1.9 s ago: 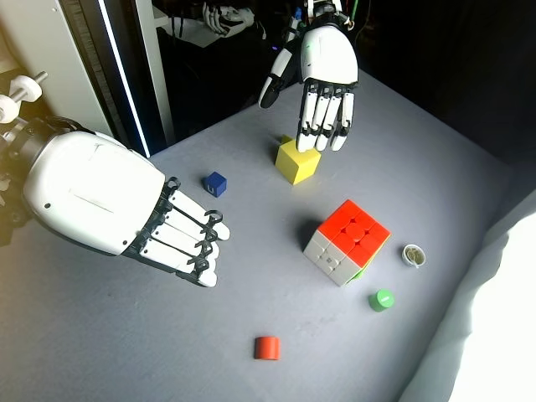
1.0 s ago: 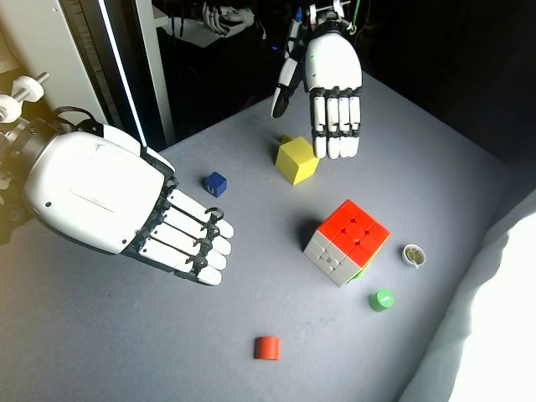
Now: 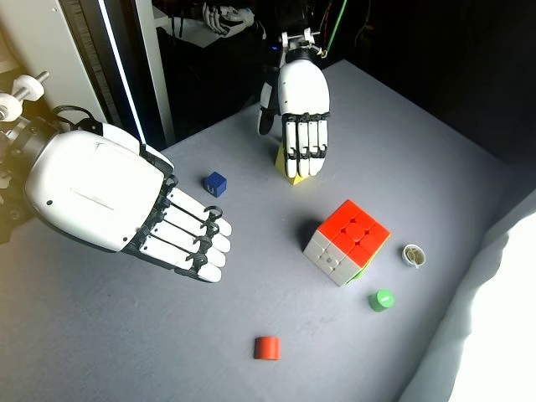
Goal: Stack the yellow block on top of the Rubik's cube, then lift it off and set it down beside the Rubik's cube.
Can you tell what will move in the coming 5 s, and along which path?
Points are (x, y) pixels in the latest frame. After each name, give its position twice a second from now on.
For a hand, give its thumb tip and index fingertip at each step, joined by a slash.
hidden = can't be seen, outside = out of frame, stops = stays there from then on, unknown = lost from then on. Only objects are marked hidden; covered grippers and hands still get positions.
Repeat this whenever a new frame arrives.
large yellow block: (297, 161) (297, 161) (297, 161) (297, 161) (297, 160) (295, 159) (293, 157) (300, 159) (318, 157) (331, 167) (333, 184)
right robot hand: (263, 133)/(291, 177) (274, 139)/(304, 182) (278, 144)/(307, 187) (278, 147)/(307, 190) (281, 148)/(306, 189) (283, 147)/(300, 183) (283, 145)/(297, 180) (289, 146)/(303, 184) (307, 142)/(324, 185) (319, 152)/(338, 198) (321, 167)/(340, 216)

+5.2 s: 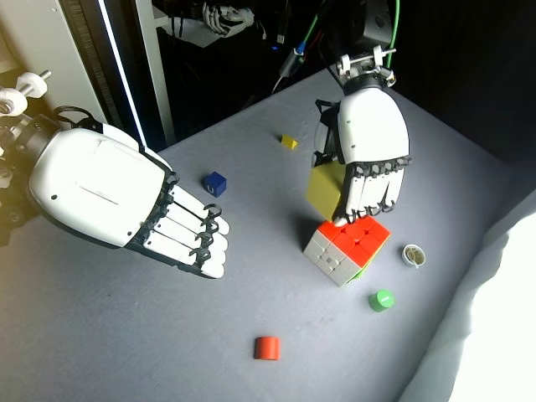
large yellow block: (332, 191) (337, 207) (347, 213) (353, 218) (361, 220) (362, 220) (363, 220) (365, 219) (361, 218) stops
left robot hand: (171, 172)/(229, 230) (171, 170)/(229, 228) (171, 169)/(229, 228) (171, 169)/(228, 228) (171, 169)/(226, 228) (171, 169)/(226, 228) (171, 169)/(227, 228) (171, 169)/(229, 227) (172, 169)/(229, 226) (174, 167)/(232, 223) (176, 164)/(236, 219)
right robot hand: (320, 173)/(338, 224) (325, 187)/(343, 241) (334, 193)/(354, 248) (339, 200)/(360, 254) (344, 206)/(371, 256) (345, 207)/(372, 257) (344, 209)/(377, 260) (338, 218)/(394, 269) (330, 221)/(394, 270) (325, 222)/(393, 273) (320, 222)/(393, 273)

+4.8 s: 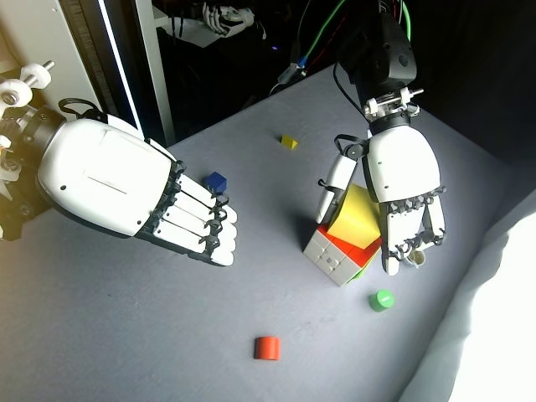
left robot hand: (176, 165)/(236, 219) (176, 164)/(236, 218) (178, 167)/(236, 223) (183, 184)/(247, 244) (181, 182)/(247, 240) (179, 178)/(255, 235) (190, 183)/(266, 224) (246, 213)/(319, 244) (317, 194)/(392, 212) (347, 185)/(416, 193) (353, 193)/(408, 194)
right robot hand: (320, 223)/(391, 274) (320, 221)/(395, 273) (319, 221)/(399, 273) (320, 223)/(409, 280) (333, 227)/(430, 285) (351, 226)/(458, 283) (384, 212)/(497, 263) (395, 197)/(505, 245) (392, 181)/(487, 232) (381, 172)/(467, 221) (363, 169)/(447, 210)

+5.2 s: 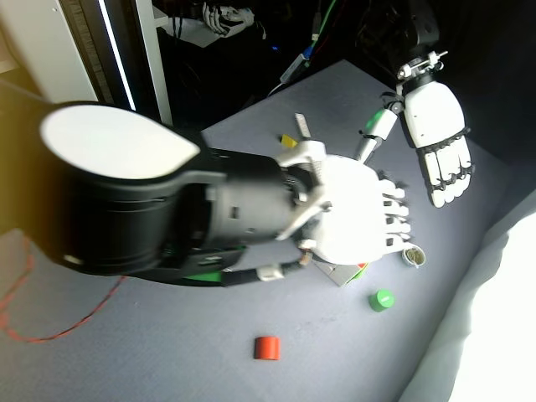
left robot hand: (356, 197)/(405, 194) (363, 188)/(428, 182) (360, 190)/(427, 183) (356, 196)/(427, 190) (350, 199)/(420, 195) (344, 204)/(413, 202) (342, 209)/(402, 210) (341, 215)/(392, 217) (335, 225)/(397, 224) (311, 235)/(382, 241) (274, 229)/(343, 249)
right robot hand: (356, 168)/(439, 206) (329, 151)/(404, 193) (312, 145)/(384, 181) (309, 143)/(380, 176) (310, 142)/(379, 174) (318, 144)/(387, 172) (316, 143)/(384, 166) (311, 141)/(380, 163) (309, 140)/(376, 159) stops

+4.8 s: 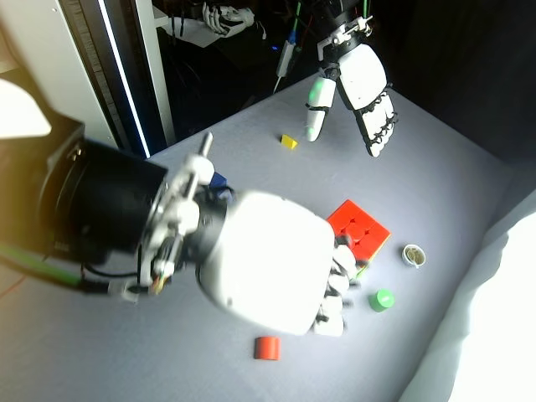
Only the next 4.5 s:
left robot hand: (281, 243)/(353, 260) (264, 209)/(328, 232) (251, 201)/(307, 216) (239, 193)/(286, 201) (236, 200)/(280, 211) (236, 203)/(278, 215) (238, 200)/(282, 213) (237, 193)/(285, 212) (235, 181)/(289, 214) (233, 168)/(293, 215)

